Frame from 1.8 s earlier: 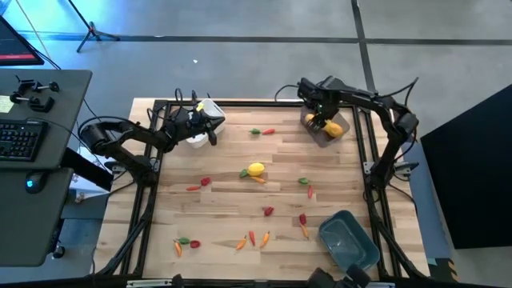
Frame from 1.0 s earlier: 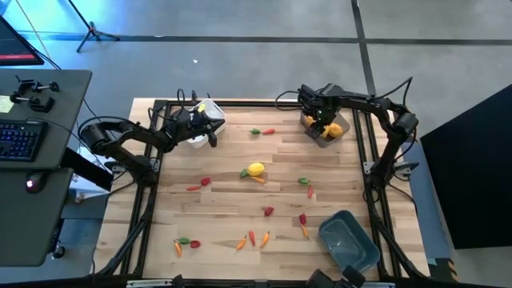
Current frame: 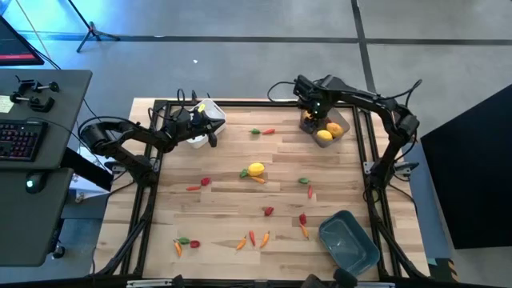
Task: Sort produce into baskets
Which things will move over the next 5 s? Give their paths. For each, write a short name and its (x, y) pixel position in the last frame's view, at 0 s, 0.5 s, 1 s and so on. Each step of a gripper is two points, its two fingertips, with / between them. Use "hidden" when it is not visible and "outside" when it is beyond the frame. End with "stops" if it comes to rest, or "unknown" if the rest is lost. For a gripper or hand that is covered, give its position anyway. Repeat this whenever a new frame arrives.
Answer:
yellow lemon: (256, 169) (256, 169) (256, 169) (256, 169) (256, 169) (255, 169) (255, 166) (261, 148) (288, 120) (311, 113) (318, 115)
robot's right gripper: (311, 127)/(317, 119) (288, 135)/(289, 133) (263, 157)/(264, 153) (255, 169)/(256, 157) (252, 170)/(252, 158) (255, 174)/(254, 162) (255, 172)/(255, 163) (258, 156)/(258, 149) (288, 122)/(291, 115) (313, 117)/(319, 113) (321, 124)/(327, 121)

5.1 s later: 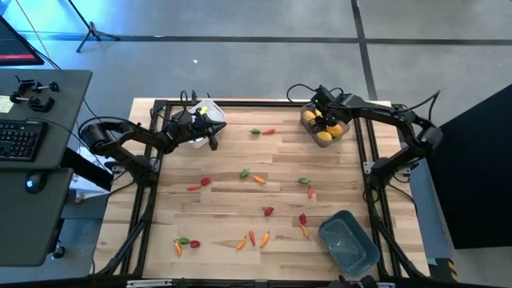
robot's left gripper: (227, 124)/(227, 124) (227, 124)/(227, 124) (227, 124)/(227, 124) (227, 124)/(227, 124) (232, 130)/(232, 130) (239, 144)/(239, 144) (239, 142)/(239, 142) (239, 142)/(239, 142) (239, 146)/(239, 146) stops
robot's right gripper: (321, 124)/(327, 121) (320, 129)/(327, 126) (321, 127)/(332, 122) (320, 123)/(326, 120) (302, 127)/(302, 126) (275, 163)/(276, 161) (260, 181)/(263, 174) (259, 181)/(259, 179) (270, 190)/(270, 189) (326, 219)/(326, 219) (340, 232)/(340, 232)

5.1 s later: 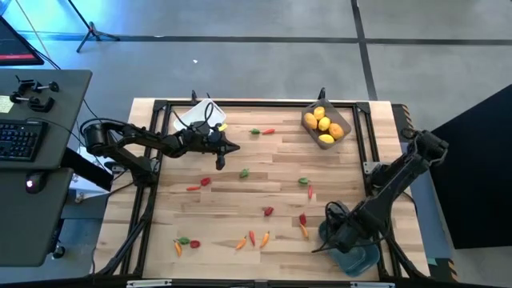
robot's left gripper: (240, 148)/(240, 148) (240, 148)/(240, 148) (240, 148)/(240, 148) (240, 148)/(240, 148) (239, 152)/(239, 152) (221, 175)/(221, 175) (219, 182)/(219, 182) (222, 181)/(222, 181) (226, 191)/(226, 191) (227, 199)/(227, 199) (229, 214)/(226, 219)
robot's right gripper: (339, 232)/(339, 232) (341, 232)/(346, 229) (315, 210)/(324, 206) (308, 194)/(317, 192) (310, 191)/(317, 190) (312, 192)/(312, 192) (308, 203)/(308, 203) (346, 237)/(346, 236) (342, 240)/(343, 240) stops

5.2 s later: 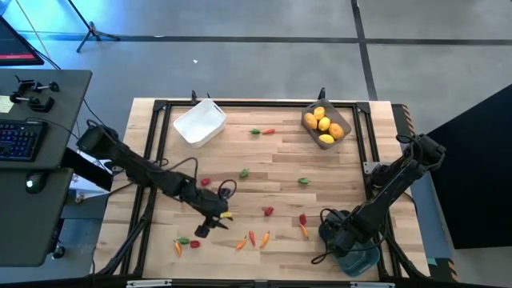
orange carrot: (242, 243) (242, 243) (242, 243) (242, 243) (242, 244) (241, 244) (249, 230) (263, 208) (269, 200) (270, 200) (287, 210)
robot's left gripper: (232, 222)/(228, 229) (243, 229)/(241, 238) (245, 232)/(244, 240) (245, 234)/(243, 242) (243, 234)/(241, 242) (242, 237)/(242, 239) (244, 227)/(244, 227) (262, 201)/(262, 201) (267, 190)/(267, 190) (268, 195)/(268, 195) (270, 198)/(270, 207)
robot's right gripper: (341, 242)/(346, 237) (341, 243)/(345, 236) (341, 241)/(345, 235) (341, 241)/(345, 235) (342, 241)/(345, 235) (342, 240)/(346, 234) (332, 240)/(336, 233) (291, 232)/(293, 224) (266, 205)/(272, 196) (267, 202)/(268, 200) (281, 208)/(281, 208)

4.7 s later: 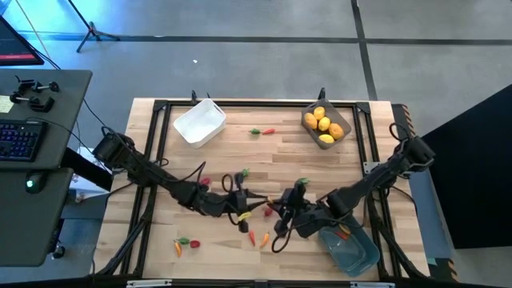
orange carrot: (270, 201) (298, 216) hidden hidden hidden hidden hidden hidden hidden hidden (352, 238)
red carrot: hidden hidden hidden hidden hidden hidden hidden hidden hidden (234, 191) (256, 192)
dark red pepper: (206, 182) (206, 182) hidden hidden hidden hidden (234, 175) (235, 175) (235, 175) (235, 175) hidden
robot's left gripper: (267, 197)/(268, 200) (272, 202)/(270, 212) (276, 216)/(273, 226) (270, 228)/(264, 236) (245, 215)/(240, 222) (205, 185)/(202, 193) (200, 181)/(199, 188) (198, 183)/(196, 191) (199, 186)/(199, 186) (241, 189)/(241, 189) (261, 187)/(261, 187)
robot's right gripper: (268, 204)/(269, 203) (297, 215)/(297, 215) (341, 239)/(341, 239) (349, 238)/(350, 237) (350, 239)/(354, 235) (348, 239)/(354, 233) (347, 239)/(354, 233) (347, 240)/(353, 234) (348, 241)/(354, 235) (325, 234)/(330, 228) (279, 214)/(284, 204)

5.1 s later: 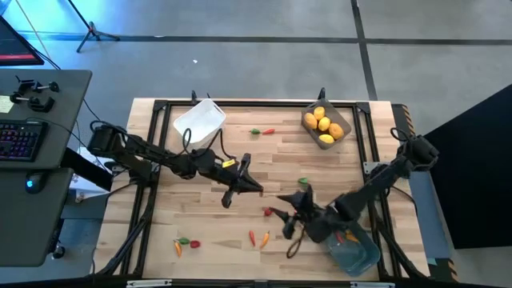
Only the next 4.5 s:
red carrot: (261, 192) (263, 190) (265, 188) (278, 194) (317, 230) (333, 230) (340, 230) hidden (342, 233) (342, 233)
robot's left gripper: (263, 189)/(263, 189) (265, 186)/(265, 186) (266, 185)/(266, 185) (263, 180)/(262, 186) (237, 205)/(234, 211) (215, 218)/(213, 222) (213, 223)/(213, 223) (220, 224)/(219, 224) stops
robot's right gripper: (272, 209)/(277, 198) (264, 196)/(270, 184) (263, 186)/(263, 185) (275, 194)/(275, 193) (316, 233)/(316, 233) (345, 234)/(346, 234) (350, 239)/(358, 231) (314, 236)/(322, 229) (301, 233)/(309, 226) (302, 230)/(307, 226)

